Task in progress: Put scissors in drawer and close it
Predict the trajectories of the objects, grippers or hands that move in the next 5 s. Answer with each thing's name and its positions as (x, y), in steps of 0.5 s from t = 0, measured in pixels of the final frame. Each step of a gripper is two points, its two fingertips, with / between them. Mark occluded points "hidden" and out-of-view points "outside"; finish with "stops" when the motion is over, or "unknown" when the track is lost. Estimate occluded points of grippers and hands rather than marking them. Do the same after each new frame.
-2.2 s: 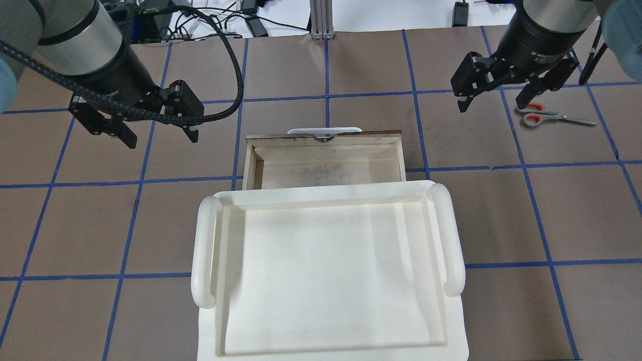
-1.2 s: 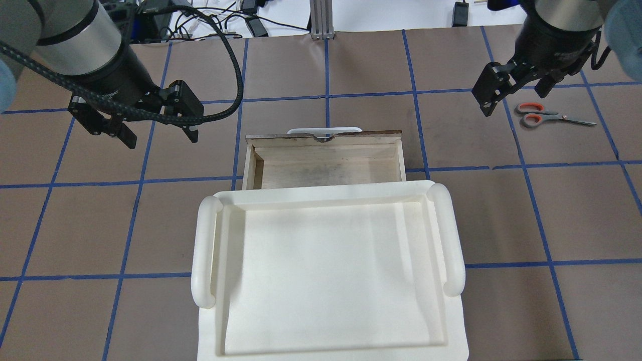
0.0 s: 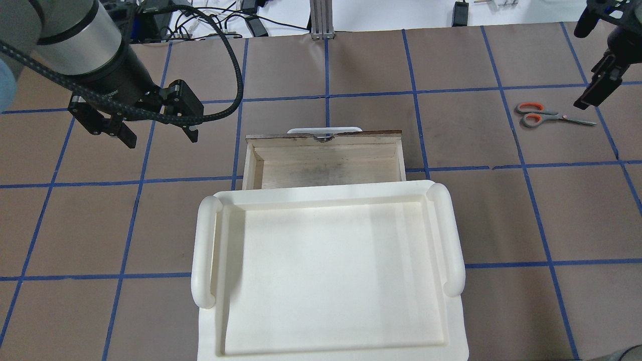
robot's right gripper: (580, 105)/(597, 73) (587, 115)/(593, 84) (581, 130)/(583, 100) (572, 134)/(574, 106) (566, 129)/(568, 101) (564, 125)/(564, 98) (559, 126)/(558, 100) (557, 127)/(555, 101) (555, 127)/(553, 105) (553, 122)/(552, 112) (556, 114)/(554, 104)

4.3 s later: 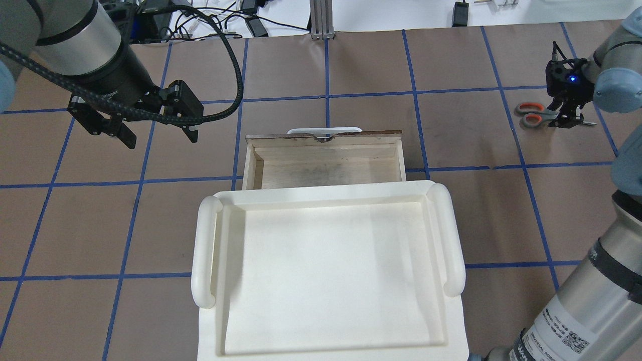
orange-handled scissors: (552, 116) (553, 115) (542, 99) (519, 88) (467, 96) (390, 124) (340, 150) (325, 167) (323, 172) (320, 178) (320, 181)
robot's right gripper: (554, 126)/(552, 107) (554, 120)/(553, 110) (552, 105)/(550, 94) (515, 91)/(513, 80) (440, 104)/(440, 92) (375, 131)/(377, 118) (338, 157)/(340, 144) (325, 175)/(326, 161) (324, 179)/(325, 166) (321, 178)/(323, 165) (315, 180)/(325, 143)

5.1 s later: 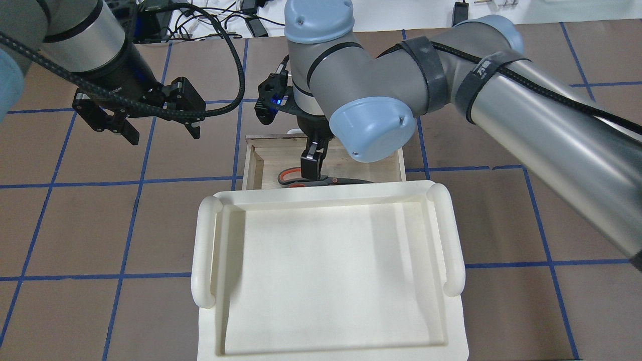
wooden drawer with white handle: (324, 163) (324, 163) (324, 163) (324, 163) (324, 163) (324, 163) (323, 178) (322, 197) hidden hidden hidden
robot's left gripper: (139, 139)/(195, 133) (157, 116)/(211, 107) (210, 89)/(259, 80) (260, 83)/(303, 75) (286, 93)/(325, 88) (301, 113)/(338, 110) (299, 134)/(338, 133) (296, 157)/(336, 157) (287, 186)/(329, 186) (287, 178)/(329, 177) (271, 121)/(317, 120)
robot's right gripper: (316, 177)/(328, 140) (343, 136)/(377, 109) (400, 97)/(445, 80) (438, 93)/(486, 83) (440, 97)/(489, 91) (443, 95)/(493, 89) stops

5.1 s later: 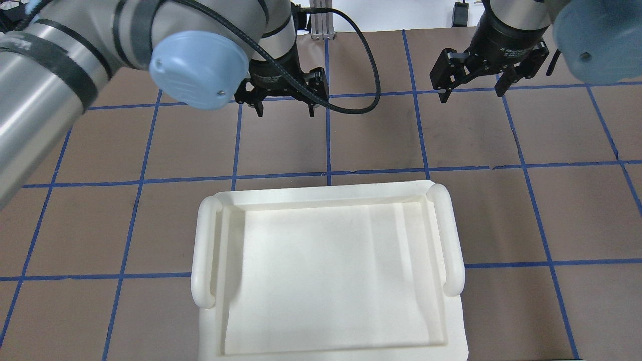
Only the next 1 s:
robot's left gripper: (263, 112)/(310, 112) (192, 123)/(249, 121) (148, 133)/(207, 129)

